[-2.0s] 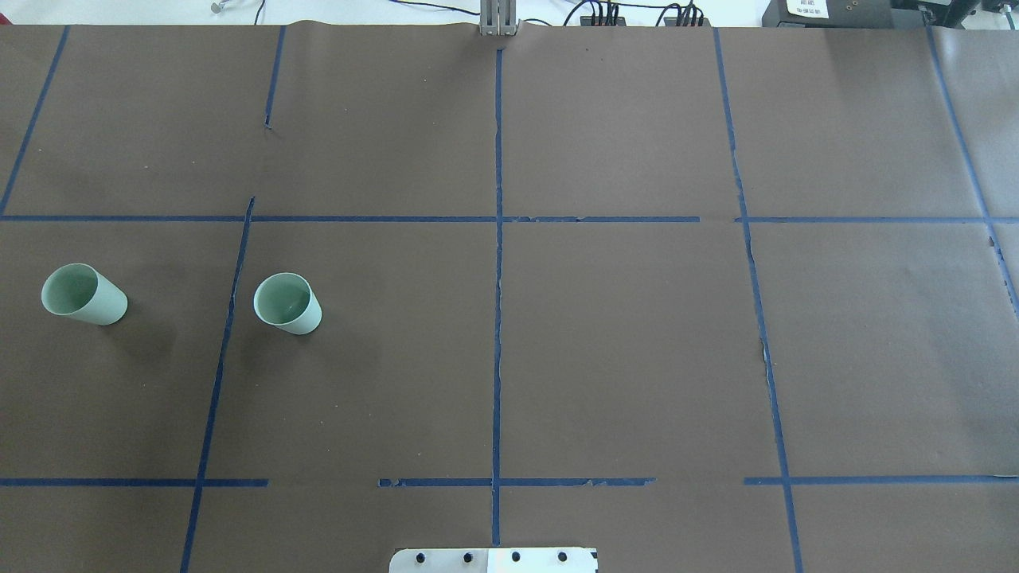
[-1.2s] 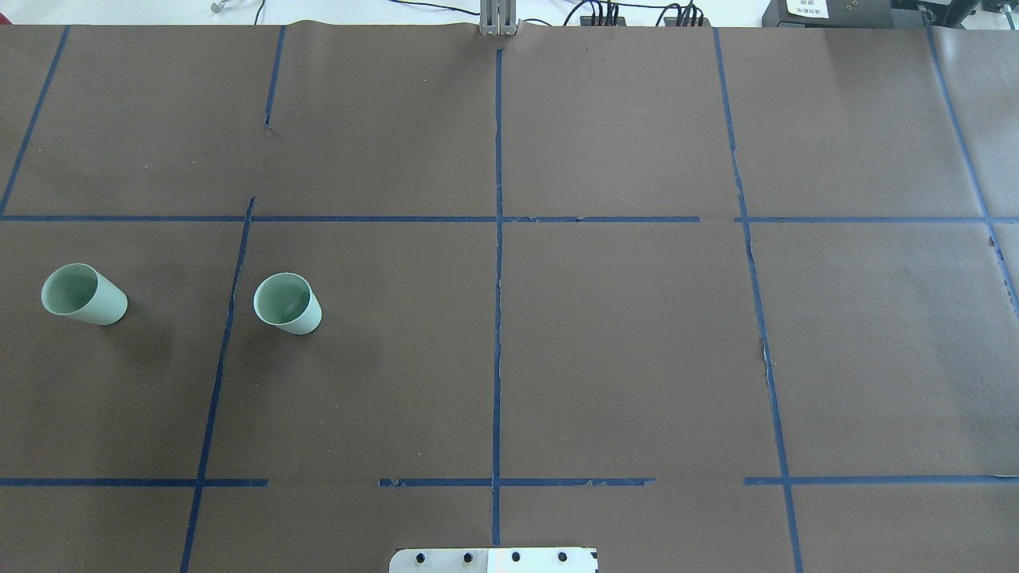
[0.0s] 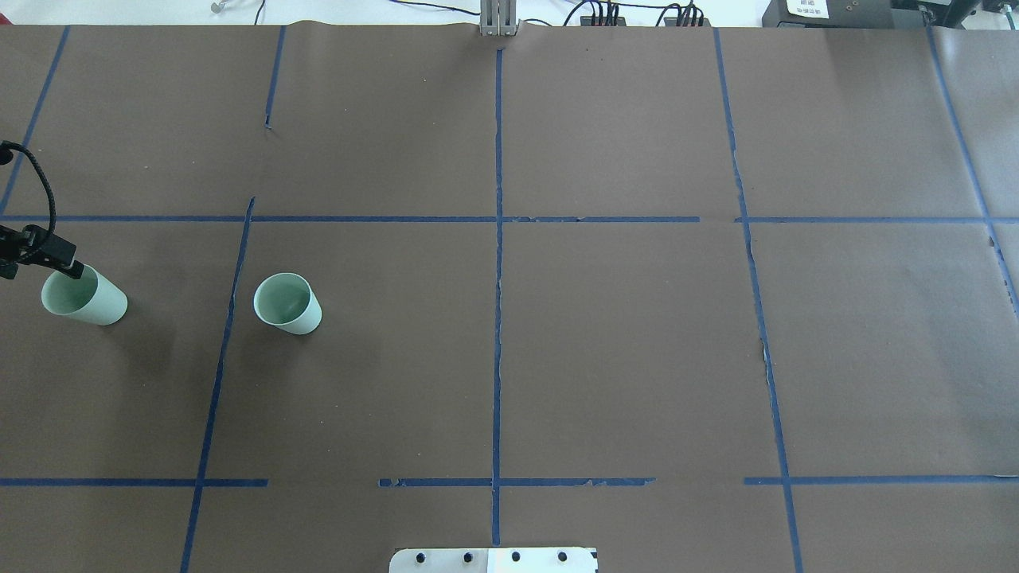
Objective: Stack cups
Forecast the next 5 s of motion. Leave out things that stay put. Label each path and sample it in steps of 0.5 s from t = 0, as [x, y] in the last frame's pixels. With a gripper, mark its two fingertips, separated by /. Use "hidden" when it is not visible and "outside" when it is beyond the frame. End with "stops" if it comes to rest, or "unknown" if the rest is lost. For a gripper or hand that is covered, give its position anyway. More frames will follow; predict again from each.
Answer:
pale green cup: [84, 294] [84, 294] [84, 294] [84, 294] [89, 291] [141, 273] [200, 259] [236, 275] [252, 279] [266, 285] [283, 299]
robot's left gripper: [14, 267]/[74, 269] outside/[53, 279] outside/[54, 283] [6, 288]/[60, 289] [53, 291]/[63, 291] [98, 275]/[100, 274] [164, 264]/[165, 263] [217, 299]/[219, 298] [224, 295]/[226, 294] [235, 300]/[237, 299] [220, 307]/[253, 286]

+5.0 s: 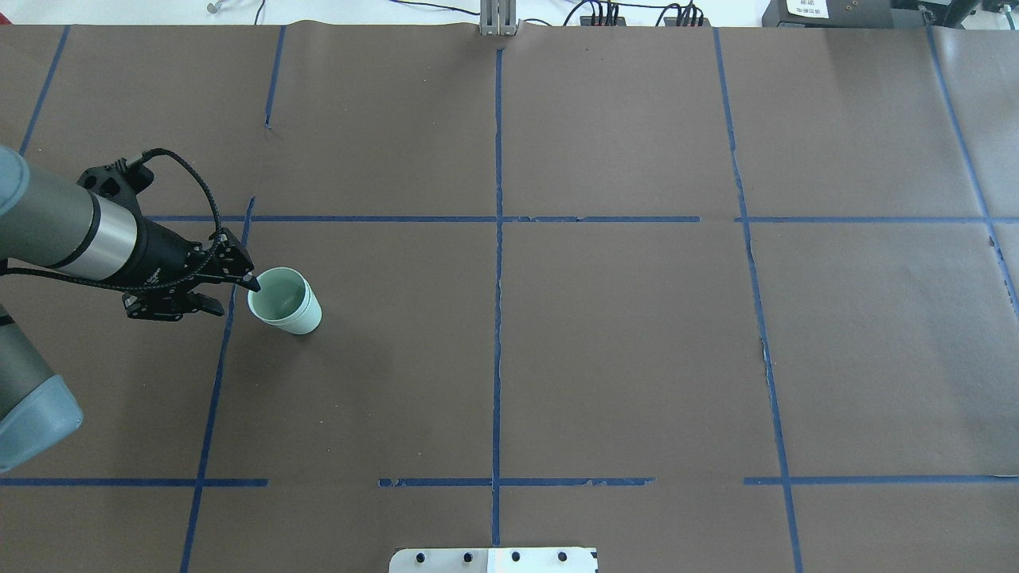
robot's left gripper: [220, 307]/[253, 286] [159, 291]/[194, 278] outside outside outside outside outside outside outside stops

